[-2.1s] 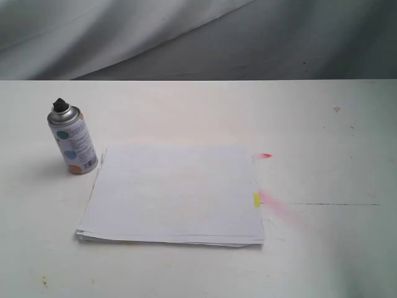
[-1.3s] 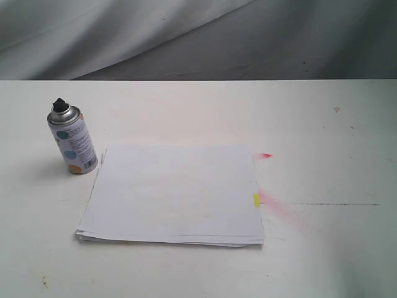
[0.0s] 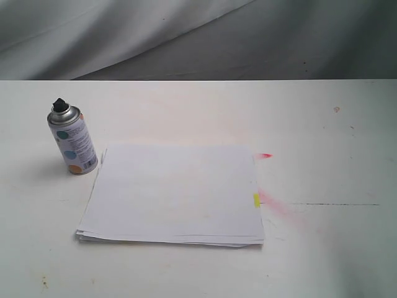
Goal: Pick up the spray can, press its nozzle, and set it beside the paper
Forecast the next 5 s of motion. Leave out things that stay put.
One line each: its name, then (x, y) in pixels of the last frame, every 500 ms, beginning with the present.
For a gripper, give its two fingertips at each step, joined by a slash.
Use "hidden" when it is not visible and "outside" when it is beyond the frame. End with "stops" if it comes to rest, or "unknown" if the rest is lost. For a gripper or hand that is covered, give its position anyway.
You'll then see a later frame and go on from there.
spray can with black nozzle: (73, 138) (73, 138) (73, 138) (73, 138) (73, 138) (73, 138) (73, 138) (73, 138) (74, 137) (74, 132) (74, 125)
robot's left gripper: outside (4, 128)/(4, 128) (52, 162)/(52, 162) (76, 172)/(76, 172) (62, 166)/(86, 167) (53, 161)/(99, 163) (61, 148)/(105, 147) (64, 146)/(107, 145) (68, 132)/(112, 133) (70, 136)/(112, 137) (77, 138)/(106, 141)

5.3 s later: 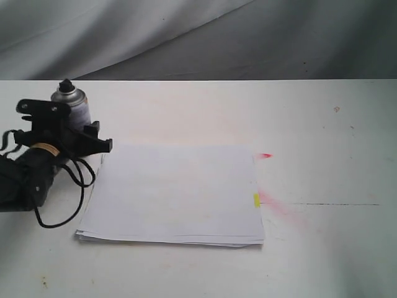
spray can with black nozzle: (74, 122) (51, 84) (78, 89) (104, 95) (128, 102) (133, 114) (127, 120) stops
robot's left gripper: (75, 126)/(105, 130) (54, 97)/(89, 104) (79, 71)/(113, 90) (82, 77)/(110, 108) (112, 105)/(134, 134) (122, 102)/(141, 133) (111, 107)/(128, 138) (111, 107)/(128, 138) (115, 110)/(132, 140) stops
robot's right gripper: outside outside outside outside outside outside outside outside outside outside (272, 34)/(272, 34)

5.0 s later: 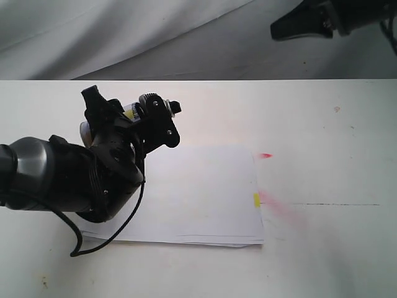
spray can with black nozzle: (128, 120) (128, 120) (128, 120) (128, 120) (127, 121) (123, 122) (125, 121) (126, 121) (126, 121) (127, 120) (88, 93)
robot's right gripper: (272, 34)/(272, 34) (203, 95)/(203, 95) (190, 106)/(190, 106) (189, 102)/(189, 102) (189, 100)/(189, 100) (171, 107)/(171, 107) (164, 110)/(164, 110) (167, 109)/(167, 109) (197, 99)/(197, 99) (201, 90)/(201, 90) (269, 34)/(269, 34)

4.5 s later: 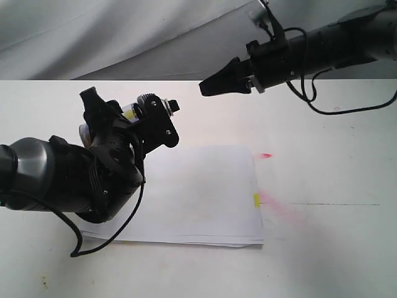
spray can with black nozzle: (127, 120) (88, 93) (50, 66) (9, 55) (6, 106) (14, 119) (8, 105) (3, 86) (1, 46) (0, 16) (10, 76)
robot's left gripper: (114, 112)/(131, 142) (110, 105)/(133, 133) (70, 84)/(109, 95) (1, 70)/(41, 61) outside/(34, 111) (2, 132)/(41, 126) (2, 132)/(41, 126) outside/(21, 87) outside/(23, 64) outside/(21, 23) (17, 92)/(51, 90)
robot's right gripper: (201, 90)/(201, 90) (269, 34)/(269, 34) (322, 42)/(322, 42) (340, 31)/(340, 31) (340, 31)/(340, 31) (376, 8)/(376, 8) outside outside stops

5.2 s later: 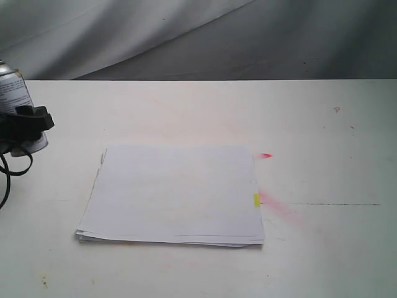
spray can with black nozzle: (16, 107) (38, 125) (49, 131) (54, 136) (54, 136) (54, 140) stops
robot's left gripper: (20, 120)/(52, 114) (43, 133)/(73, 132) (54, 145)/(82, 146) (59, 141)/(86, 142) (58, 141)/(87, 142) (56, 143)/(90, 143) (20, 90)/(61, 91) outside outside outside outside

